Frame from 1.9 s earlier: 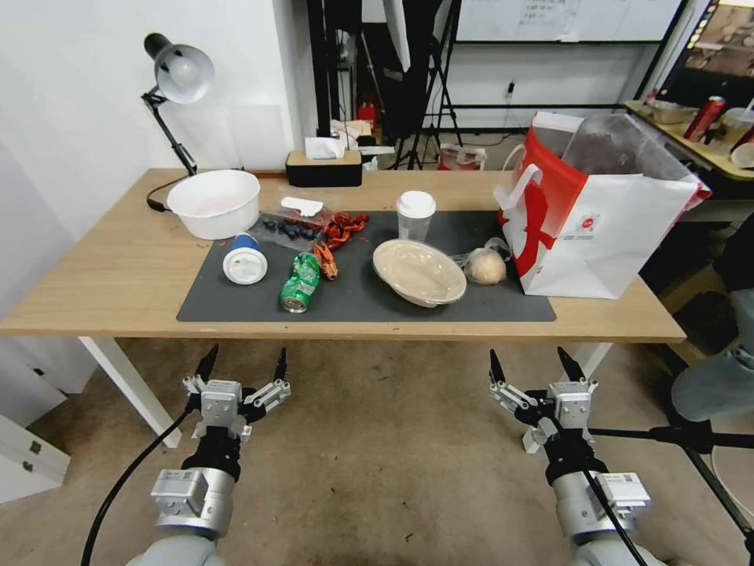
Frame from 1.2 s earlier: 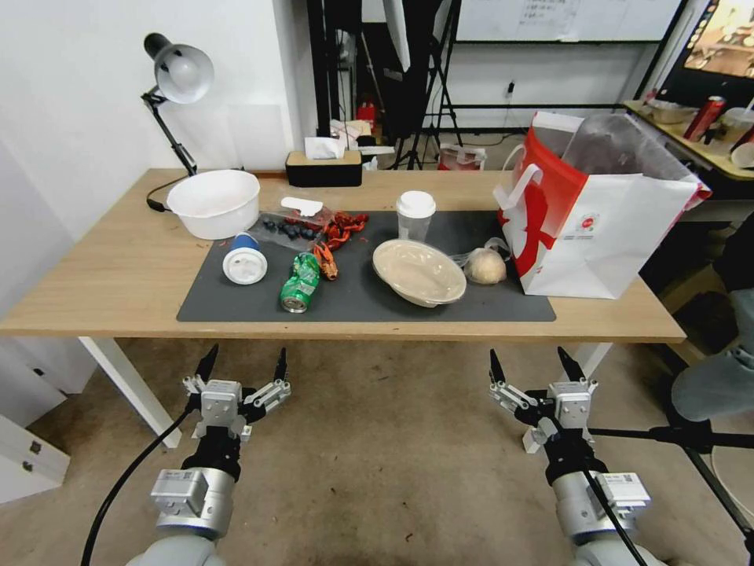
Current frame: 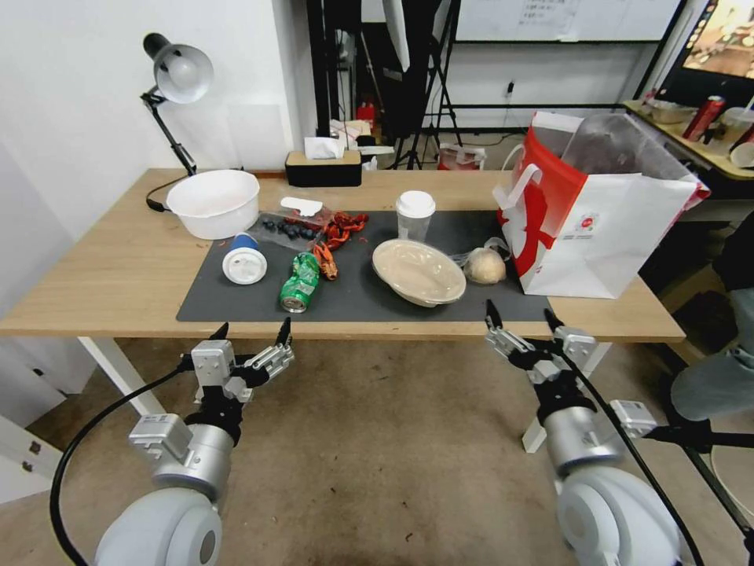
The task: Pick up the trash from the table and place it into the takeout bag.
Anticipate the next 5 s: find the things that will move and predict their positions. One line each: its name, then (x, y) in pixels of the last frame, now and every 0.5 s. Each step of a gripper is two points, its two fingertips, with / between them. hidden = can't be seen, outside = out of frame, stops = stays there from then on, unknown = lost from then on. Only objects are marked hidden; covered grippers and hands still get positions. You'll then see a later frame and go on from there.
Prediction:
beige paper bowl: (419, 272) (419, 272) (419, 272) (419, 272) (417, 244) (510, 150) (617, 96) hidden hidden hidden hidden
robot's left gripper: (230, 325)/(289, 320) (224, 328)/(283, 322) (218, 333)/(278, 326) (222, 333)/(281, 327) (220, 333)/(280, 328) (218, 333)/(277, 328) (221, 335)/(280, 330) stops
robot's right gripper: (545, 310)/(489, 302) (478, 303)/(442, 283) (457, 297)/(432, 278) (453, 293)/(441, 284) (451, 269)/(451, 269) (554, 162)/(554, 162) (689, 97)/(689, 97) (683, 126)/(661, 115) (593, 180)/(542, 172) (558, 287)/(498, 288) (535, 326)/(479, 323)

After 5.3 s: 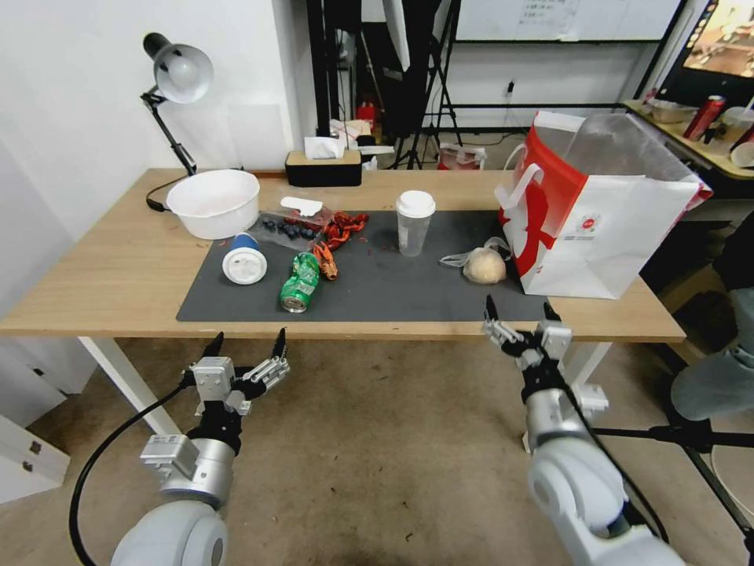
bun in plastic bag: (483, 263) (483, 263) (483, 260) (482, 254) (486, 236) (503, 198) (536, 157) (613, 116) hidden hidden hidden
robot's right gripper: (545, 301)/(490, 294) (524, 274)/(477, 266) (516, 276)/(476, 269) (495, 266)/(480, 263) (489, 264)/(489, 264) (497, 224)/(497, 224) (581, 109)/(581, 109) (646, 114)/(641, 111) (658, 122)/(622, 105) (575, 159)/(521, 153) (544, 271)/(484, 277)

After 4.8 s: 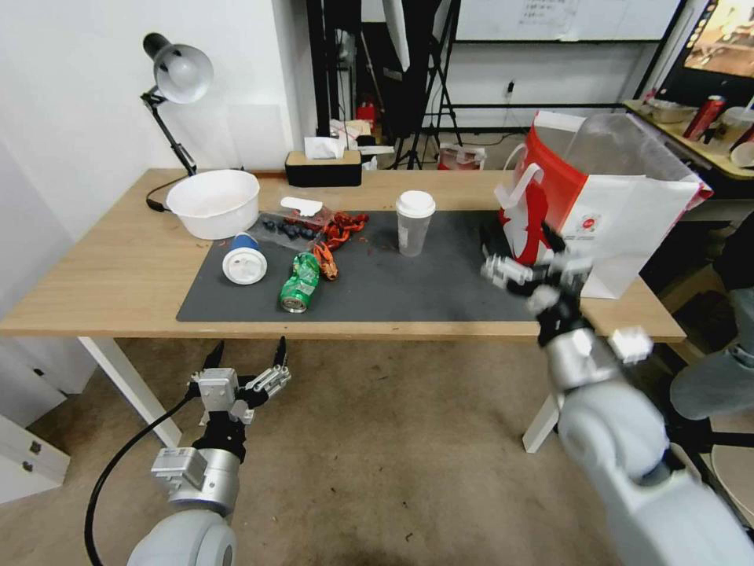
clear plastic cup with white lid: (413, 222) (413, 222) (413, 222) (413, 222) (413, 222) (413, 222) (413, 220) (427, 198) (490, 155) (599, 127) hidden
robot's right gripper: (543, 235)/(483, 241) (536, 326)/(477, 329) (525, 307)/(470, 307) (484, 265)/(438, 265) (450, 234)/(409, 236) (435, 232)/(396, 235) (423, 228)/(392, 231) (423, 219)/(410, 219) (485, 123)/(485, 122) (620, 104)/(620, 104) (638, 142)/(623, 130)

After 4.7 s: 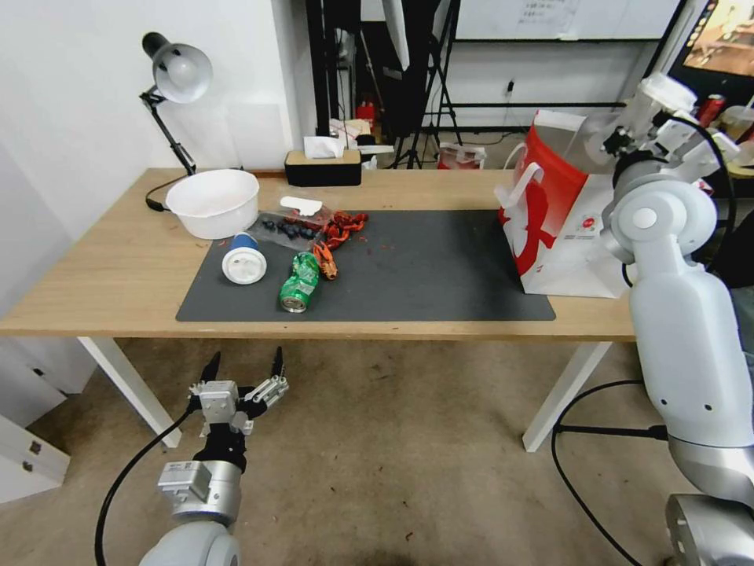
crushed green can: (300, 283) (300, 283) (300, 283) (300, 283) (300, 283) (300, 283) (300, 283) (300, 283) (300, 283) (304, 273) (312, 249)
robot's left gripper: (222, 354)/(280, 349) (223, 354)/(282, 349) (222, 352)/(281, 348) (221, 351)/(280, 346) (221, 349)/(280, 345) (224, 340)/(282, 337) (258, 311)/(309, 309) (272, 300)/(318, 297) (274, 298)/(319, 297) (279, 297)/(316, 297) (286, 295)/(309, 295)
robot's right gripper: (628, 127)/(627, 126) (647, 144)/(620, 123) (627, 96)/(591, 59) (542, 198)/(480, 205) (556, 318)/(494, 320) (552, 335)/(492, 334) stops

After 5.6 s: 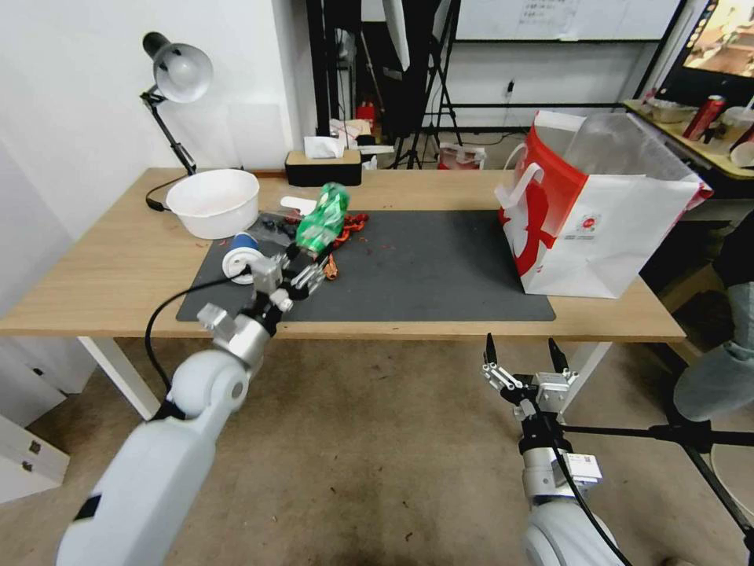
crushed green can: (322, 221) (386, 178) (466, 140) (546, 123) (615, 107) (608, 119) hidden hidden hidden hidden hidden
robot's left gripper: (312, 234)/(335, 241) (371, 195)/(393, 206) (436, 157)/(459, 169) (524, 135)/(549, 150) (591, 118)/(618, 135) (579, 120)/(606, 137) (572, 112)/(622, 141) (476, 114)/(522, 133) (401, 142)/(443, 156) (340, 167)/(381, 176) (297, 210)/(337, 218)

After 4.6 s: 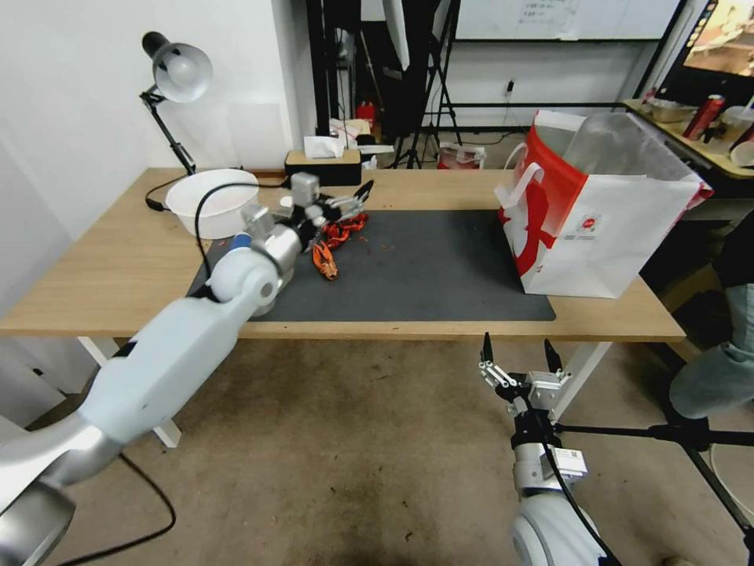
robot's left gripper: (330, 176)/(371, 185) (291, 214)/(332, 222) (253, 249)/(299, 257) (226, 281)/(276, 286) (212, 321)/(263, 322) (220, 310)/(270, 312) (216, 295)/(266, 291) (213, 265)/(261, 259) (216, 261)/(262, 254) (222, 264)/(267, 256) (231, 262)/(260, 257)
robot's right gripper: (545, 341)/(487, 335) (540, 343)/(483, 337) (537, 343)/(480, 338) (533, 344)/(477, 339) (531, 346)/(475, 341) (530, 345)/(474, 340) stops

